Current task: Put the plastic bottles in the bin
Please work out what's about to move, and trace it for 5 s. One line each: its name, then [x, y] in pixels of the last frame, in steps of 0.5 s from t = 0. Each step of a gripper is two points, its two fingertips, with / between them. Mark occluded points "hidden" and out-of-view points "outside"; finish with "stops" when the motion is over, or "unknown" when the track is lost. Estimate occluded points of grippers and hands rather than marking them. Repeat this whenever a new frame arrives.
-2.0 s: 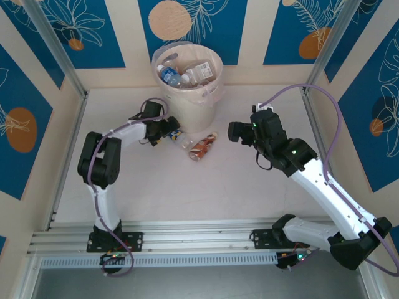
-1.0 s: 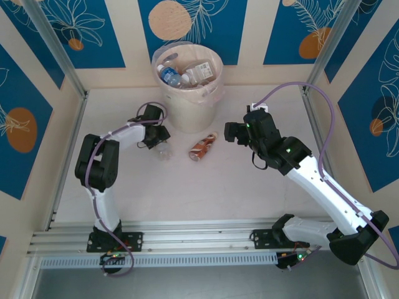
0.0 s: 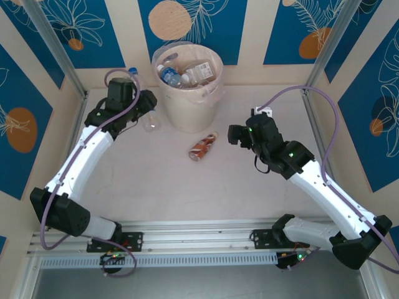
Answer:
clear bottle with blue cap and blue-yellow label: [143, 102] [162, 68] [180, 55] [180, 56] [179, 56] [184, 56] [192, 54] [193, 54] stops
robot's left gripper: [141, 107]/[152, 99] [163, 72]/[173, 62] [181, 57]/[188, 46] [178, 62]/[188, 49] [175, 63]/[186, 49] [184, 66]/[195, 54] [193, 67]/[203, 55] [193, 67]/[204, 56] [156, 52]/[175, 35] [119, 95]/[140, 79] [100, 127]/[121, 112]
robot's right gripper: [235, 128]/[261, 130] [239, 131]/[266, 133] [240, 134]/[266, 136] [239, 139]/[265, 142] [240, 139]/[266, 142] [240, 139]/[266, 142] [240, 139]/[266, 142] [242, 139]/[268, 142] [234, 140]/[259, 142] [210, 145]/[234, 148] [194, 143]/[215, 146]

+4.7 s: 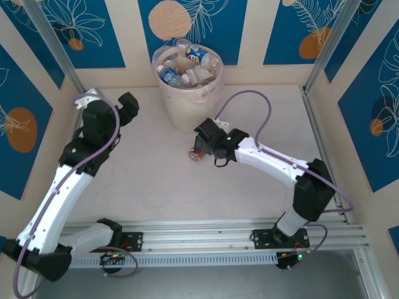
small bottle with orange-brown label: [203, 147] [205, 147] [207, 147] [211, 146] [217, 129] [205, 76] [196, 56] [187, 58] [184, 64] [184, 68] [184, 68]
robot's left gripper: [107, 113]/[128, 97] [100, 130]/[122, 116] [101, 132]/[122, 117] [99, 133]/[120, 118] [96, 133]/[118, 118] [98, 135]/[120, 120] [100, 138]/[122, 124] [99, 141]/[122, 128] stops
robot's right gripper: [202, 144]/[225, 148] [195, 145]/[216, 148] [197, 148]/[214, 152] [203, 152]/[214, 154] [211, 140]/[224, 141] [204, 90]/[217, 86] [178, 61]/[190, 54] [178, 63]/[189, 56] [178, 75]/[191, 66] [177, 76]/[192, 65] [179, 57]/[201, 44]

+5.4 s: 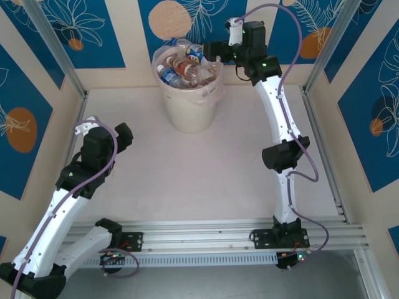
clear bottle with blue cap and blue-yellow label: [196, 54] [196, 54] [194, 54] [195, 54] [199, 55] [199, 58] [199, 60] [199, 60] [199, 60] [200, 62] [201, 63]
robot's right gripper: [205, 47]/[225, 44] [201, 54]/[219, 53] [197, 60]/[211, 58] [196, 66]/[209, 63] [202, 70]/[215, 66] [199, 75]/[213, 69] [197, 75]/[216, 68] [198, 65]/[213, 61] [199, 69]/[211, 66] [192, 76]/[203, 73] [193, 74]/[205, 70]

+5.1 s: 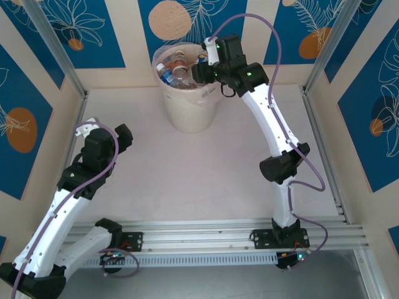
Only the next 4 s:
robot's left gripper: [98, 142]/[121, 129] [98, 142]/[121, 129] [95, 140]/[119, 128] [84, 146]/[111, 137] [96, 153]/[121, 148] [103, 152]/[126, 148] [114, 147]/[136, 146] [117, 144]/[138, 144] [117, 144]/[138, 144]
robot's right gripper: [195, 71]/[208, 67] [208, 62]/[223, 61] [224, 78]/[242, 77] [259, 123]/[285, 126] [263, 144]/[287, 145] [256, 145]/[278, 146] [252, 145]/[273, 144] [250, 142]/[269, 141] [251, 140]/[271, 139]

